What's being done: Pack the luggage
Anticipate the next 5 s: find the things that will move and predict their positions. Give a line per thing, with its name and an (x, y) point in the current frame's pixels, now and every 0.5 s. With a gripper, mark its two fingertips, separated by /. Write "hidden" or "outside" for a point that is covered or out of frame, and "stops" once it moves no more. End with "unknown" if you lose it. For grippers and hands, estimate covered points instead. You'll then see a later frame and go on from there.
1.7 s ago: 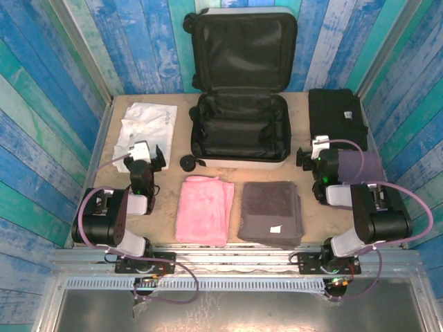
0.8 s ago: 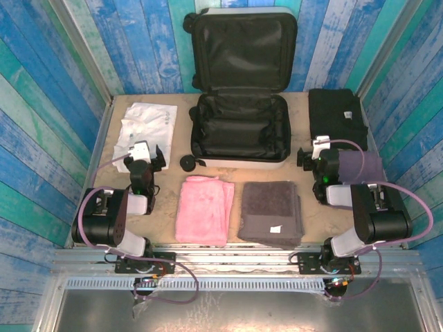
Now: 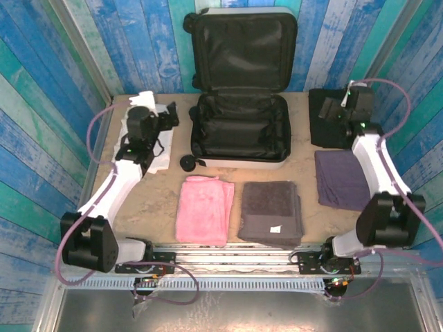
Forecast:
black folded garment: (337, 120) (337, 120) (337, 120) (337, 120) (336, 120) (333, 122) (329, 127) (322, 138) (316, 144) stops
robot's left gripper: (150, 107)/(174, 104) (191, 112)/(213, 114) (194, 115)/(216, 116) (197, 118)/(218, 120) (199, 119)/(219, 121) (202, 119)/(222, 121) (204, 121)/(224, 122) (206, 124)/(225, 125) (206, 124)/(225, 125) (213, 128)/(232, 131) (215, 130)/(235, 133)
robot's right gripper: (327, 103)/(353, 109) (312, 132)/(332, 134) (308, 139)/(325, 137) (311, 143)/(323, 140) (320, 138)/(320, 138) (331, 124)/(331, 124) (330, 118)/(330, 117) (321, 128)/(321, 128) (304, 147)/(327, 136) (325, 168)/(341, 185) (326, 164)/(335, 181)

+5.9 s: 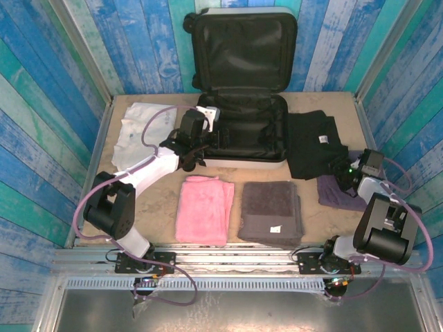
black folded garment: (315, 145) (315, 144) (314, 144) (314, 143) (314, 137) (314, 137) (314, 137) (314, 137) (321, 129) (339, 111) (334, 95)
robot's left gripper: (214, 130)/(234, 134) (214, 131)/(233, 134) (214, 131)/(234, 135) (216, 132)/(235, 135) (214, 132)/(234, 135) (215, 131)/(235, 135) (217, 132)/(237, 136) (220, 133)/(240, 138) (232, 132)/(252, 137) (247, 112)/(266, 115) (254, 112)/(270, 111)
robot's right gripper: (329, 162)/(336, 176) (328, 156)/(333, 167) (324, 158)/(333, 172) (323, 167)/(332, 181) (323, 158)/(330, 168) (333, 152)/(344, 165) (331, 153)/(345, 166) (331, 154)/(338, 160) (334, 134)/(334, 134) (347, 90)/(348, 90) (344, 71)/(345, 71)

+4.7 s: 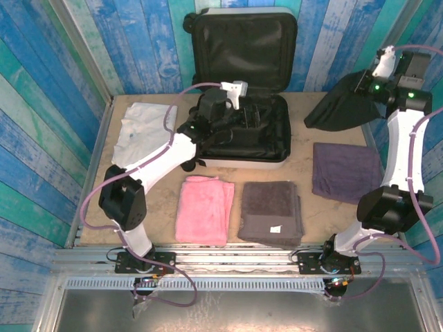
black folded garment: (346, 103) (333, 92) (325, 84) (313, 84) (306, 88) (302, 91) (298, 95) (292, 98) (275, 101) (254, 104) (241, 113)
open hard-shell suitcase: (242, 89) (242, 89) (242, 89) (242, 89) (242, 89) (242, 89) (242, 89) (242, 89) (237, 94) (233, 98) (233, 98)
robot's left gripper: (252, 108)/(270, 110) (243, 132)/(256, 121) (258, 142)/(255, 121) (269, 129)/(261, 109) (272, 129)/(264, 110) (273, 128)/(265, 109) (276, 126)/(268, 108) (272, 113)/(271, 112) (247, 113)/(247, 112) (227, 91)/(227, 90) (205, 92)/(206, 92)
robot's right gripper: (347, 78)/(348, 79) (343, 66)/(343, 66) (334, 55)/(335, 55) (323, 53)/(324, 53) (317, 58)/(318, 58) (313, 60)/(314, 60) (310, 63)/(311, 63) (307, 66)/(307, 67) (296, 70)/(297, 71) (277, 75)/(277, 75) (258, 86)/(258, 86)

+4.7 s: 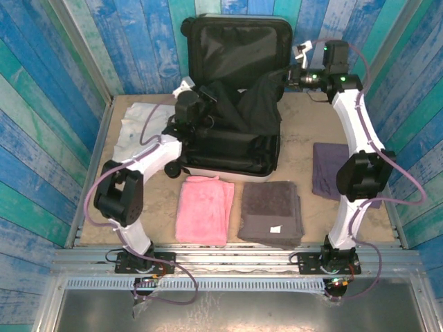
black folded garment: (247, 105) (238, 118) (235, 129) (232, 142) (229, 146) stops
robot's left gripper: (217, 87)/(217, 86) (203, 105)/(204, 104) (200, 115)/(201, 115) (201, 128)/(202, 127) (187, 138)/(205, 132) (188, 114)/(200, 111) (215, 121)/(215, 121) (214, 132)/(214, 132) (210, 125)/(220, 124) (200, 108)/(221, 109) (203, 122)/(222, 124)
robot's right gripper: (269, 77)/(269, 78) (255, 92)/(256, 92) (256, 101)/(257, 102) (256, 122)/(257, 122) (255, 122)/(267, 120) (265, 100)/(272, 99) (245, 135)/(246, 135) (255, 146)/(256, 146) (254, 142)/(264, 139) (280, 121)/(298, 121) (310, 147)/(333, 152)

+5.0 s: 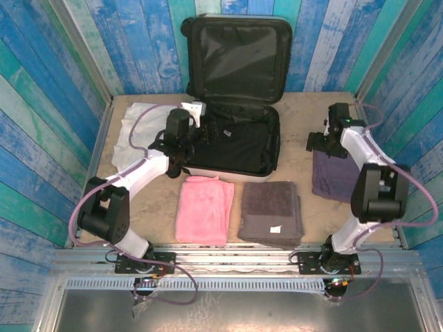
purple folded garment: (347, 174) (336, 169) (326, 166) (327, 168) (327, 168) (327, 168) (324, 163) (319, 133) (314, 104) (296, 94) (293, 94)
robot's left gripper: (203, 122)/(222, 125) (202, 125)/(222, 127) (200, 126)/(220, 127) (209, 122)/(230, 124) (214, 123)/(235, 126) (216, 124)/(236, 127) (223, 121)/(242, 122) (230, 117)/(248, 117) (244, 110)/(256, 111) (258, 109)/(260, 109) (263, 107)/(263, 108)
robot's right gripper: (310, 147)/(333, 153) (304, 149)/(316, 150) (288, 160)/(293, 159) (309, 156)/(329, 162) (342, 178)/(355, 196) (341, 178)/(349, 191) (344, 175)/(346, 177) (345, 138)/(348, 140) (329, 94)/(334, 95) (312, 83)/(315, 84) (305, 82)/(307, 82)

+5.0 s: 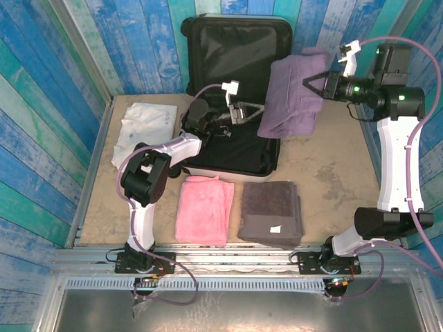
purple folded garment: (293, 94) (287, 89) (276, 96) (264, 102) (245, 109) (233, 120) (230, 141) stops
robot's left gripper: (263, 107)/(263, 108) (253, 101)/(249, 100) (257, 105)/(250, 105) (253, 99)/(249, 98) (232, 99)/(232, 98) (217, 112)/(218, 112) (200, 137)/(213, 137) (194, 127)/(209, 127) (210, 102)/(218, 102) (216, 133)/(227, 133) (170, 116)/(192, 111)
robot's right gripper: (305, 82)/(307, 82) (303, 76)/(305, 76) (289, 82)/(290, 82) (284, 85)/(285, 85) (261, 104)/(263, 103) (252, 114)/(255, 114) (248, 140)/(258, 140) (262, 123)/(278, 122) (252, 123)/(253, 123) (249, 130)/(255, 130) (260, 113)/(274, 112)

